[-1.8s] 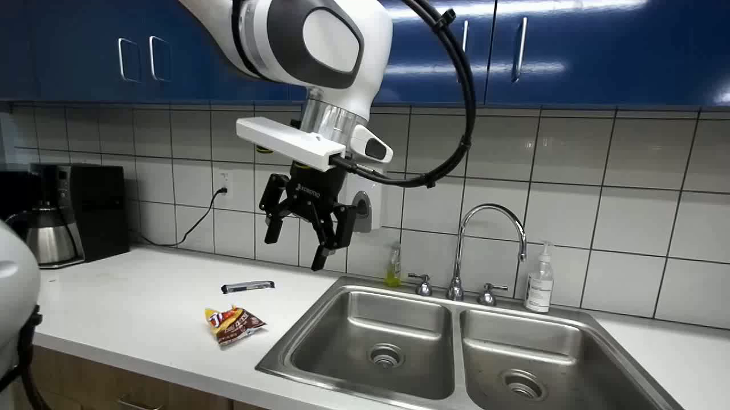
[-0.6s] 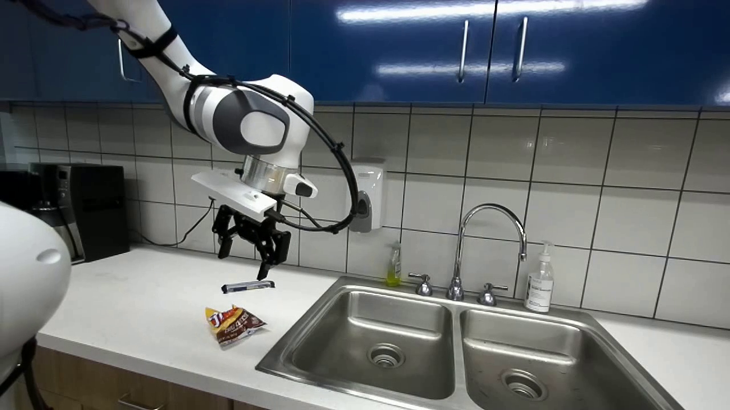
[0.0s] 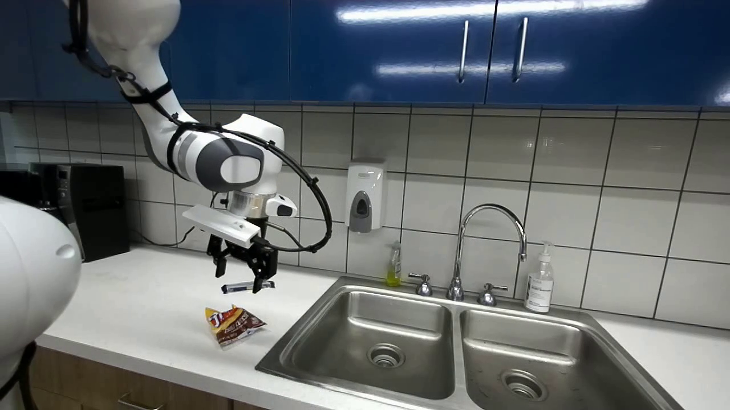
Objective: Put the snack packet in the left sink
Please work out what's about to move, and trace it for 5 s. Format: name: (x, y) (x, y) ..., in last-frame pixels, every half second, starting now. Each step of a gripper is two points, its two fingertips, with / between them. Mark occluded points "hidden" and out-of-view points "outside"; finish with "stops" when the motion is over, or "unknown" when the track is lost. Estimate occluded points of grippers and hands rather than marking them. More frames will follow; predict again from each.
gripper: (256, 290)/(221, 277) (246, 298)/(212, 287) (238, 307)/(206, 296) (239, 308)/(208, 297) (241, 311)/(210, 299) (245, 321)/(213, 309) (235, 322)/(203, 311) (236, 324)/(205, 312) (239, 321)/(208, 309) (241, 323)/(211, 312) (235, 322)/(223, 318)

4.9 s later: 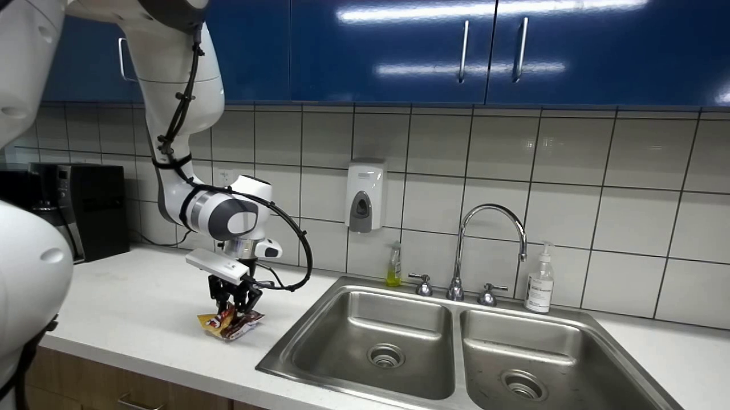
brown and yellow snack packet: (230, 323) (230, 319) (232, 313) (233, 305) (242, 298) (259, 293) (284, 294) (304, 299) (315, 304) stops
gripper: (236, 323)/(221, 317) (231, 317)/(230, 317) (231, 315)/(231, 315) (233, 303)/(232, 303) (238, 293)/(237, 293) (259, 290)/(259, 290) (284, 290)/(283, 289) (303, 295)/(302, 295) (316, 301)/(316, 301) stops

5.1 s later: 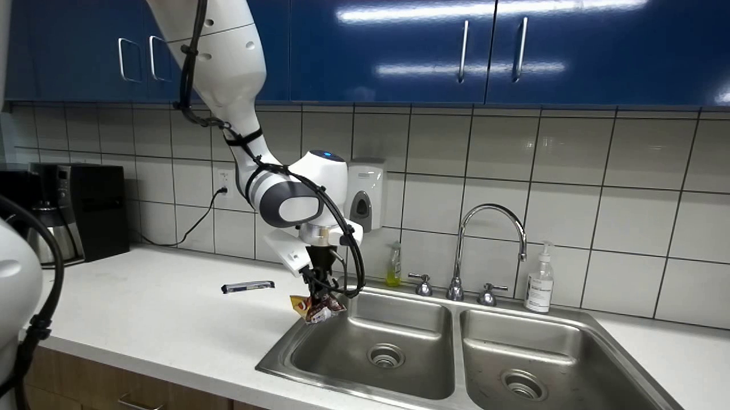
brown and yellow snack packet: (318, 306) (332, 316) (343, 330) (352, 349) (358, 364) (359, 366) stops
gripper: (315, 304)/(315, 303) (329, 312)/(329, 312) (341, 327)/(341, 326) (350, 346)/(349, 345) (355, 361)/(354, 361) (356, 369)/(355, 369) (359, 373)/(354, 368) (367, 373)/(350, 356) (367, 357)/(347, 337) (364, 345)/(343, 325) (358, 335)/(334, 318)

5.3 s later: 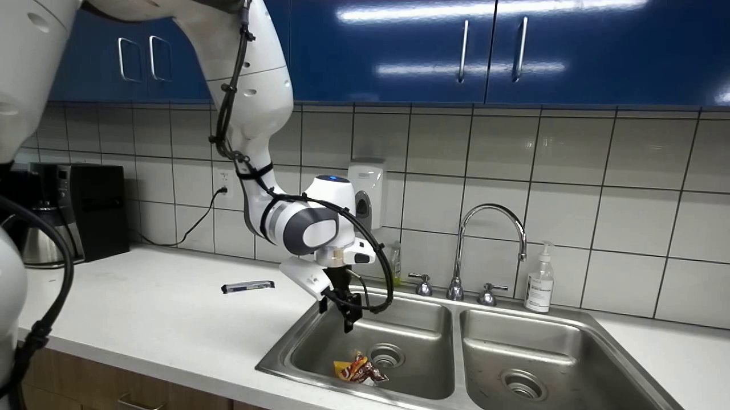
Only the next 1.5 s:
gripper: (349, 330)/(323, 314) (323, 321)/(294, 307) (296, 313)/(264, 303) (271, 307)/(237, 300)

